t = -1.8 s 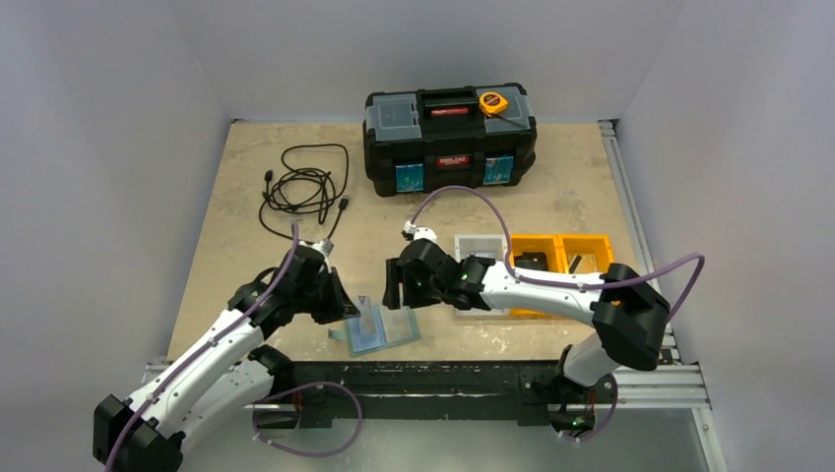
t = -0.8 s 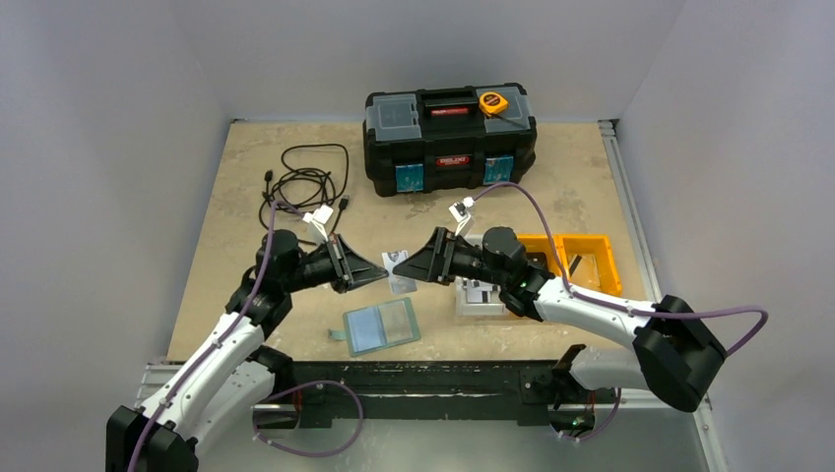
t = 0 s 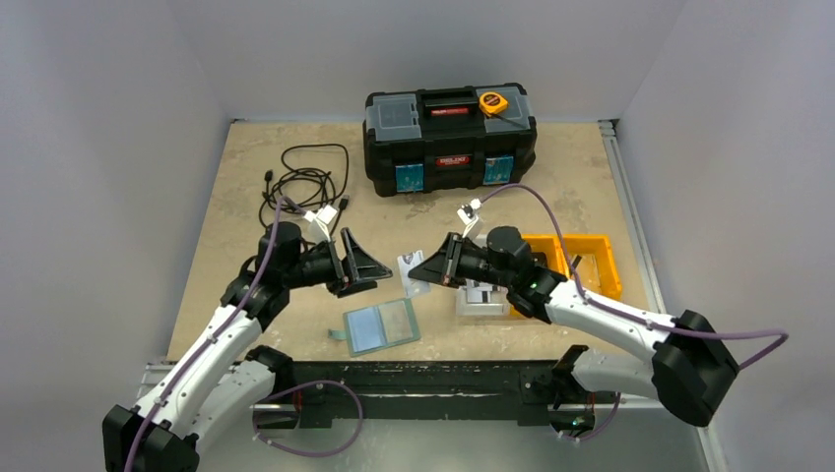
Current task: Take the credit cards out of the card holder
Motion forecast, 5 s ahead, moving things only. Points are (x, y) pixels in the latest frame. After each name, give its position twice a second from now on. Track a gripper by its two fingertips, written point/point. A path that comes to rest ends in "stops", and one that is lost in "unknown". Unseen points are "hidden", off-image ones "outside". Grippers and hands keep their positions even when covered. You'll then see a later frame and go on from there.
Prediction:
silver credit card: (414, 272) (480, 278) (480, 282) (480, 284) (480, 284) (480, 284) (480, 284) hidden hidden hidden hidden
robot's left gripper: (377, 282)/(390, 272) (356, 291)/(377, 281) (354, 294)/(376, 285) (354, 294)/(375, 285) (361, 310)/(384, 306) (386, 313)/(405, 317) (393, 323)/(408, 328) (399, 325)/(399, 325) (393, 322)/(393, 322) (390, 327)/(390, 327) (357, 322)/(364, 321)
robot's right gripper: (410, 272)/(410, 272) (473, 260)/(473, 260) (495, 267)/(495, 267) (485, 266)/(494, 266) (466, 254)/(484, 256) (464, 256)/(483, 259) (462, 261)/(479, 263) (456, 266)/(469, 268) (417, 302)/(424, 301) (402, 318)/(406, 318) (385, 322)/(389, 322)

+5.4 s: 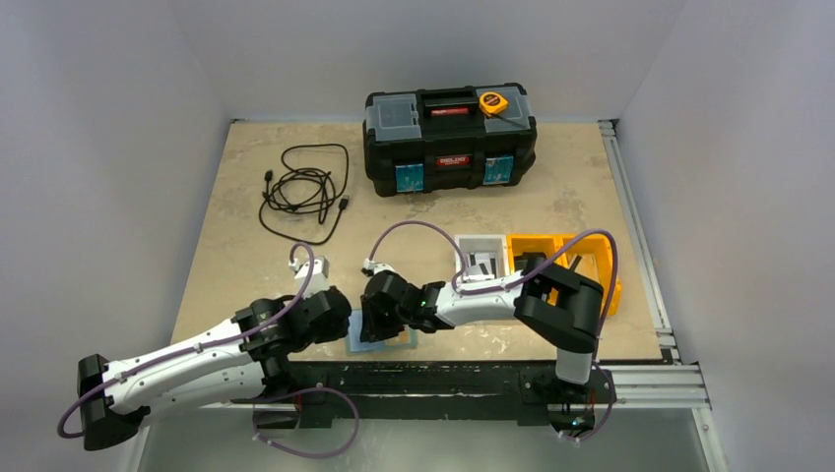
gold credit card: (398, 327) (398, 327) (398, 327) (398, 327) (398, 327) (398, 327) (393, 327) (387, 327) (379, 327) (371, 323) (369, 314)
robot's left gripper: (339, 323)/(347, 321) (359, 319)/(366, 317) (383, 324)/(388, 323) (382, 329)/(386, 327) (383, 329)/(386, 327) (385, 329)/(388, 327) (383, 330)/(383, 330) (378, 328)/(378, 328) (369, 328)/(369, 328) (363, 323)/(363, 323) (362, 312)/(362, 312)
robot's right gripper: (361, 339)/(364, 338) (369, 322)/(378, 320) (399, 316)/(412, 315) (403, 317)/(410, 316) (402, 319)/(408, 317) (402, 319)/(404, 319) (401, 321)/(401, 321) (400, 319)/(400, 319) (401, 319)/(401, 319) (401, 319)/(401, 319) (392, 302)/(412, 300)

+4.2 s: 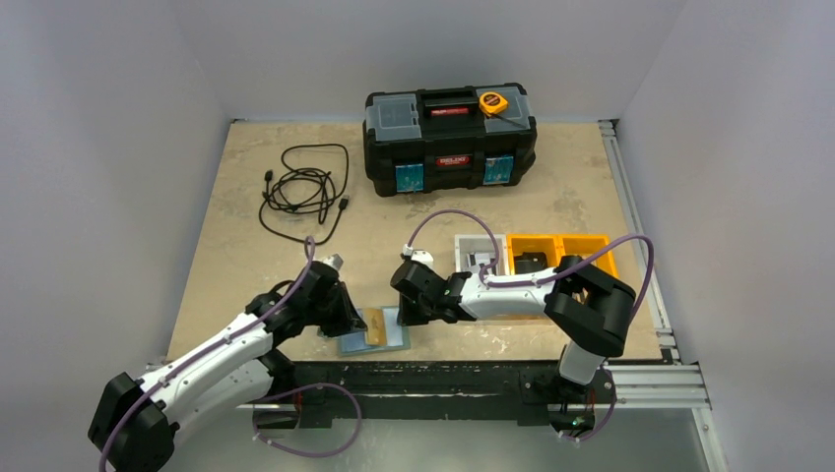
gold credit card: (373, 327) (369, 320) (376, 301) (391, 281) (399, 278) (400, 278) (418, 273) hidden hidden (586, 282) (587, 286)
robot's left gripper: (365, 326)/(365, 326) (362, 319)/(362, 319) (365, 302)/(365, 302) (383, 283)/(383, 283) (386, 278)/(386, 278) (388, 280)/(388, 280) (377, 287)/(389, 276) (365, 291)/(384, 281) (365, 293)/(386, 284) (368, 295)/(388, 286) (359, 299)/(381, 289)
robot's right gripper: (401, 319)/(401, 319) (401, 316)/(407, 316) (391, 285)/(419, 286) (394, 273)/(409, 277) (395, 270)/(407, 274) (396, 278)/(398, 279) (413, 274)/(413, 274) (515, 251)/(515, 251) (574, 253)/(574, 253) (585, 259)/(589, 261) (565, 252)/(591, 264)

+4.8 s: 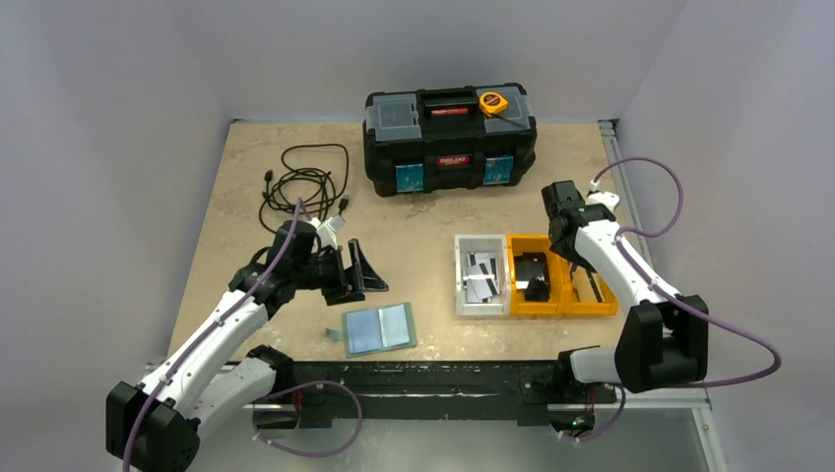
robot's left gripper: (366, 296)/(386, 287) (339, 314)/(358, 304) (320, 327)/(335, 318) (326, 332)/(329, 330) (337, 333)/(338, 333) (338, 333)/(338, 333) (340, 332)/(341, 331) (347, 329)/(347, 329) (352, 327)/(352, 327) (353, 324)/(355, 323) (335, 305)/(356, 298)
robot's right gripper: (573, 256)/(594, 266) (524, 240)/(557, 251) (414, 276)/(446, 273) (390, 304)/(421, 300) (395, 324)/(426, 321) (387, 325)/(418, 324) (379, 315)/(408, 315) (364, 318)/(392, 320) (358, 316)/(386, 319) (357, 315)/(385, 321) (356, 297)/(384, 303)

